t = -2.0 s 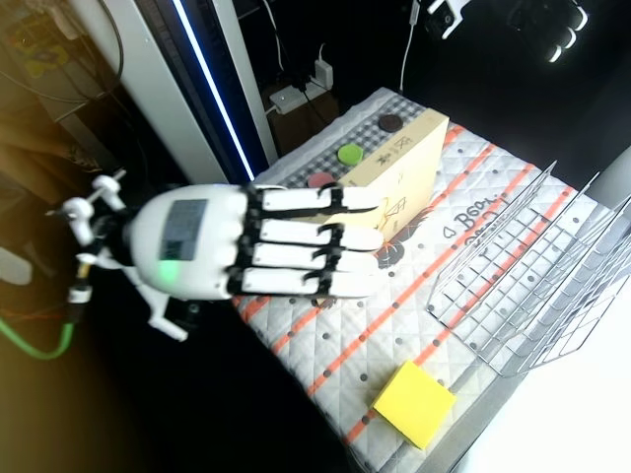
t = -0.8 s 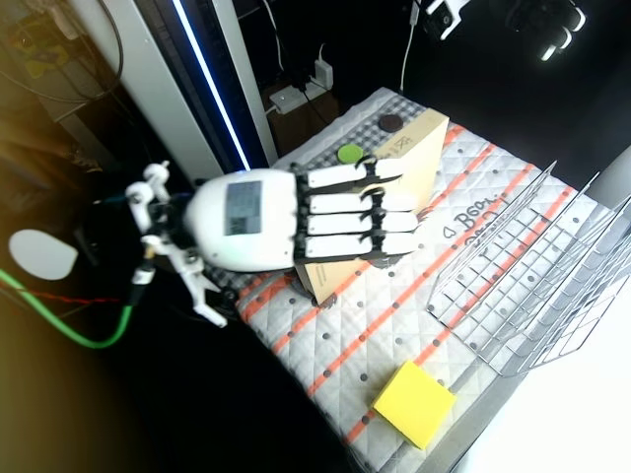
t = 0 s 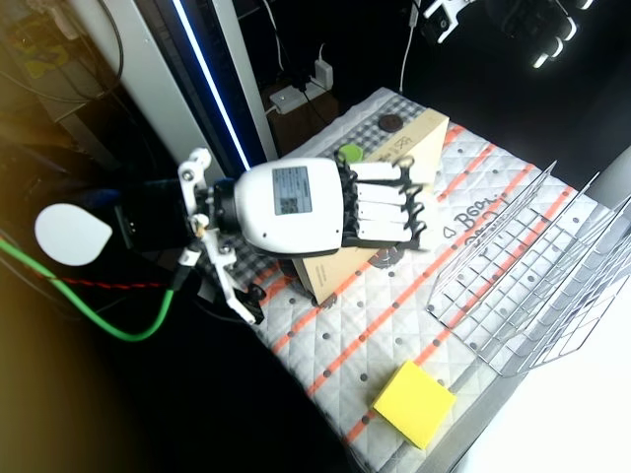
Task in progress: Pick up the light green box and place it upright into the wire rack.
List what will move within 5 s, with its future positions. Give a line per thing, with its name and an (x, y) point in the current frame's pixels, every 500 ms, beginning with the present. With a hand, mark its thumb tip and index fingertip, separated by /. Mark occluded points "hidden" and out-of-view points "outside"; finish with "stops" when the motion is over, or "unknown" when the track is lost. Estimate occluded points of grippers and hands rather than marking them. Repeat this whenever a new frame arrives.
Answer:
pale cream-green flat box: (369, 203) (366, 202) (363, 201) (364, 202) (364, 202) (368, 200) (385, 193) (403, 173) (421, 149) (443, 131) (473, 141)
left robot hand: (340, 180)/(419, 175) (332, 184)/(396, 194) (330, 184)/(389, 195) (330, 191)/(391, 203) (329, 198)/(392, 212) (334, 195)/(386, 217) (351, 179)/(401, 204) (368, 153)/(422, 179) (384, 126)/(443, 151) (406, 105)/(471, 130) (442, 121)/(504, 151)

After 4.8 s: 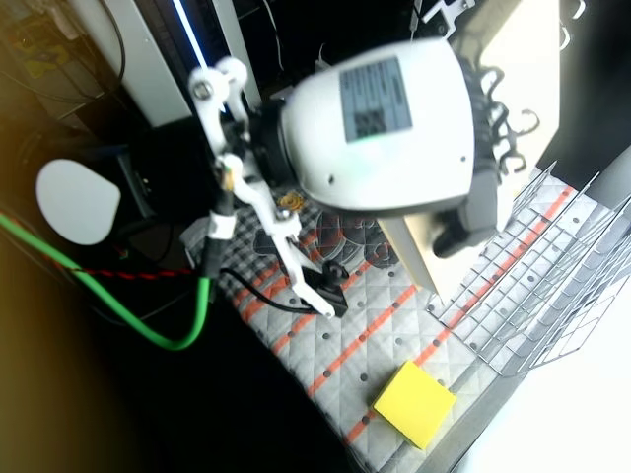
pale cream-green flat box: (466, 135) (483, 151) (497, 158) (500, 160) (503, 163) (506, 166) (509, 169) (512, 171) (509, 163) (504, 147) (503, 138)
metal wire rack: (538, 274) (538, 274) (538, 274) (540, 275) (543, 277) (545, 278) (547, 279) stops
left robot hand: (434, 108)/(501, 136) (454, 141)/(509, 172) (470, 158)/(523, 187) (474, 159)/(526, 190) (478, 161)/(530, 192) (482, 162)/(533, 194) (488, 160)/(538, 192) (494, 158)/(542, 191) (492, 145)/(545, 178) (486, 125)/(546, 157) (484, 112)/(550, 144)

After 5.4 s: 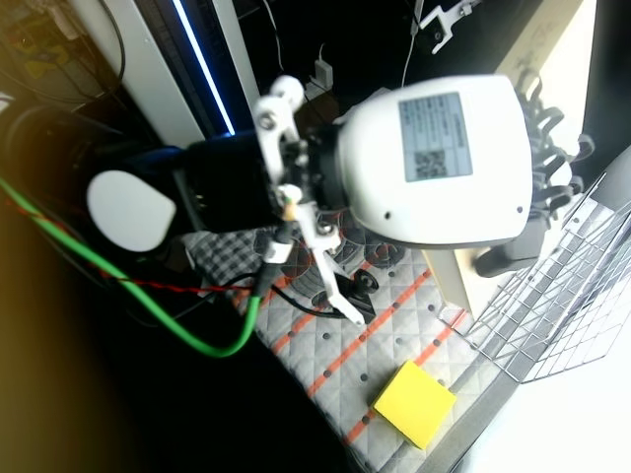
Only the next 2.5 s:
pale cream-green flat box: (514, 148) (521, 174) (514, 189) (511, 196) (516, 216) (516, 226)
metal wire rack: (551, 281) (551, 281) (544, 276) stops
left robot hand: (498, 126)/(559, 160) (503, 160)/(561, 193) (497, 177)/(550, 207) (494, 187)/(546, 215) (473, 156)/(619, 178) (381, 140)/(516, 141)

